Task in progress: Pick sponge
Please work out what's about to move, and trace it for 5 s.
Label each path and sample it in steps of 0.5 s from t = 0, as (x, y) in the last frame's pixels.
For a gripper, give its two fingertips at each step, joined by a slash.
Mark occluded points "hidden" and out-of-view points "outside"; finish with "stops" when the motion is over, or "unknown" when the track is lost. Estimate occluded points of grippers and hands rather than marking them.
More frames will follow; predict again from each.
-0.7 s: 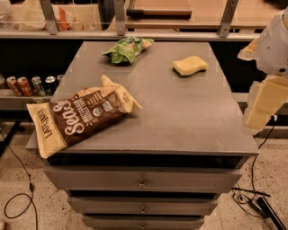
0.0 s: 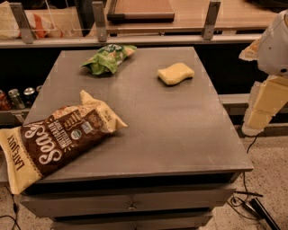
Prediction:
robot gripper: (250, 133)/(247, 120) (240, 121)/(237, 108) (228, 104)/(225, 92) (217, 93)/(214, 81) (205, 86)/(202, 74) (197, 85)/(195, 72) (190, 86)/(189, 72) (184, 87)/(184, 72) (179, 88)/(180, 72) (175, 88)/(177, 72) (175, 87)/(176, 73)

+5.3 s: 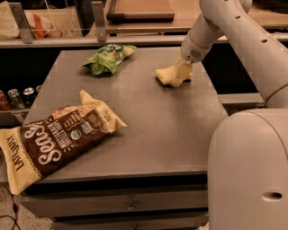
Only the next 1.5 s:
yellow sponge: (174, 75) (175, 72) (178, 62) (177, 57)
robot gripper: (175, 85)/(176, 75) (176, 82)/(177, 72) (179, 73)/(180, 63) (179, 69)/(180, 58)

